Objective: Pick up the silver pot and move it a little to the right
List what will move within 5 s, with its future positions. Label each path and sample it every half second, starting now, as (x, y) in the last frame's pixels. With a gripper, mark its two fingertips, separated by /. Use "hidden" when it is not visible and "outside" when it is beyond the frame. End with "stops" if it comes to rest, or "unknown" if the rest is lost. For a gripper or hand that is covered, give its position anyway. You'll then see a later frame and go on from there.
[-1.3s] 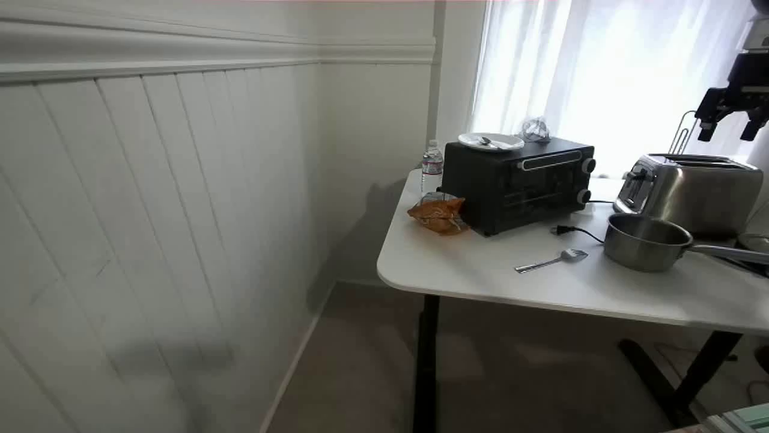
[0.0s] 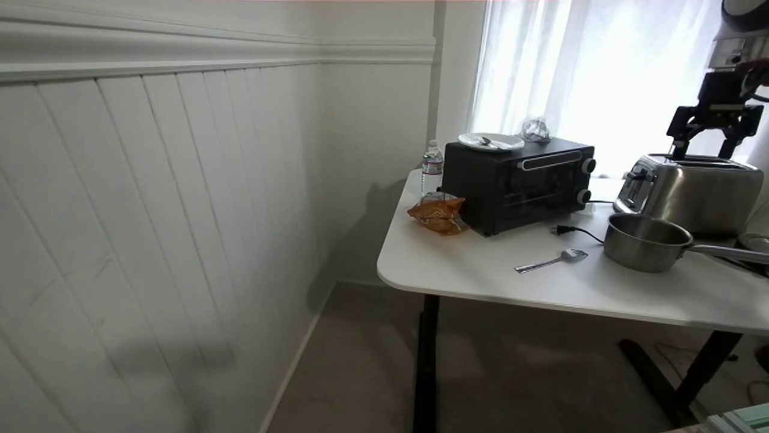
silver pot: (651, 243) (651, 243) (651, 243) (651, 243) (651, 243) (651, 243) (651, 243) (651, 243) (655, 244) (677, 244) (697, 243)
gripper: (725, 158)/(681, 160) (695, 183)/(647, 181) (682, 189)/(634, 187) (674, 195)/(627, 193) (653, 212)/(608, 208) (639, 228)/(596, 224) (636, 236)/(601, 235) (615, 238)/(603, 238) (610, 238)/(606, 238) (634, 237)/(630, 237) (667, 245)/(664, 245)

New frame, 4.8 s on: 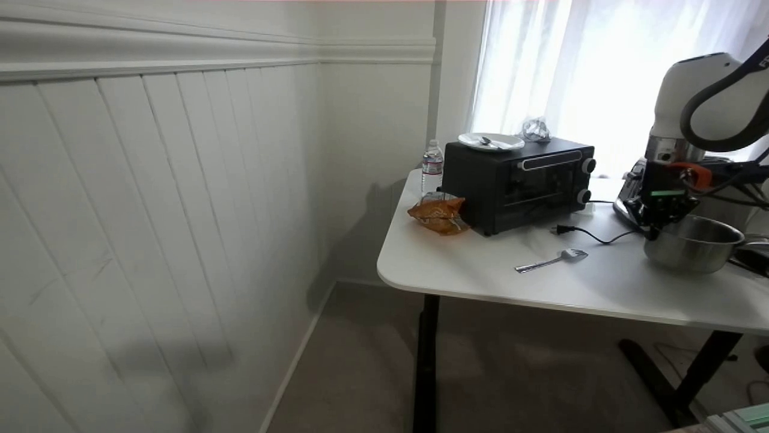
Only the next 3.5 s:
silver pot: (696, 243) (698, 244) (701, 246) (706, 248) (715, 253) stops
gripper: (652, 240)/(649, 240) (671, 241)/(667, 241) (664, 238)/(661, 238) (669, 244)/(666, 244) (680, 247)/(668, 247) (700, 229)/(662, 230) (684, 181)/(638, 182) (648, 151)/(606, 154)

